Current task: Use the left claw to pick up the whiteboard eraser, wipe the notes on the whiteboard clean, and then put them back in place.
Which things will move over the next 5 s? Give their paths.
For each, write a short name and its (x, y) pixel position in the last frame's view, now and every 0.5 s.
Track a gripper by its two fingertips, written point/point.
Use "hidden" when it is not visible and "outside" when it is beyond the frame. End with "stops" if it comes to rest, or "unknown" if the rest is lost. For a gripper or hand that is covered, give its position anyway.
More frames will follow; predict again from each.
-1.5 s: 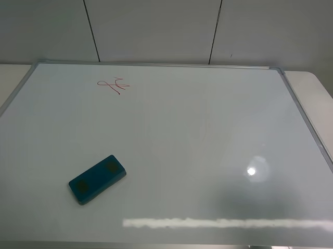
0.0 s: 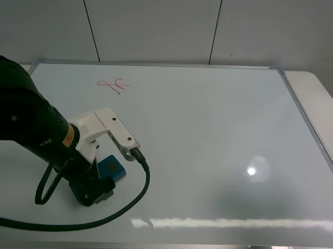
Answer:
blue whiteboard eraser: (97, 179) (97, 179) (97, 179) (98, 180) (98, 181) (96, 172) (85, 138) (66, 85) (79, 82) (96, 85) (118, 90)
black robot gripper: (108, 196)/(77, 165) (106, 193)/(77, 162) (107, 200)/(79, 168) (110, 199)/(85, 170) (108, 191)/(90, 173) (105, 182)/(87, 164) (94, 145)/(76, 130) (76, 87)/(58, 79) (88, 83)/(72, 77) (104, 86)/(89, 81) (125, 91)/(111, 85)

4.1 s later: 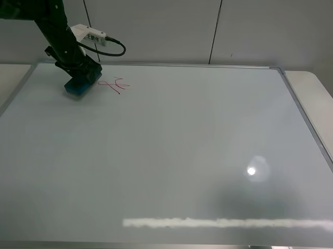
blue whiteboard eraser: (83, 83) (100, 86) (130, 92) (117, 87) (96, 81) (78, 78) (53, 86) (39, 115) (54, 127) stops
black robot gripper: (92, 84)/(76, 78) (108, 87)/(93, 81) (137, 94)/(123, 88) (125, 88)/(110, 82) (104, 81)/(90, 76) (86, 78)/(70, 74) (64, 86)/(45, 82) (51, 114)/(30, 110) (66, 126)/(44, 123) (66, 127)/(42, 124) (69, 121)/(35, 118)

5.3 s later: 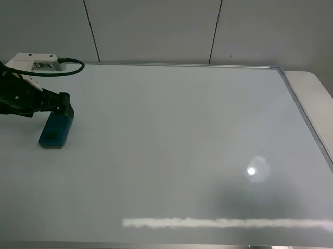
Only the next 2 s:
black robot gripper: (71, 118)/(31, 114) (41, 83)/(0, 76) outside outside outside

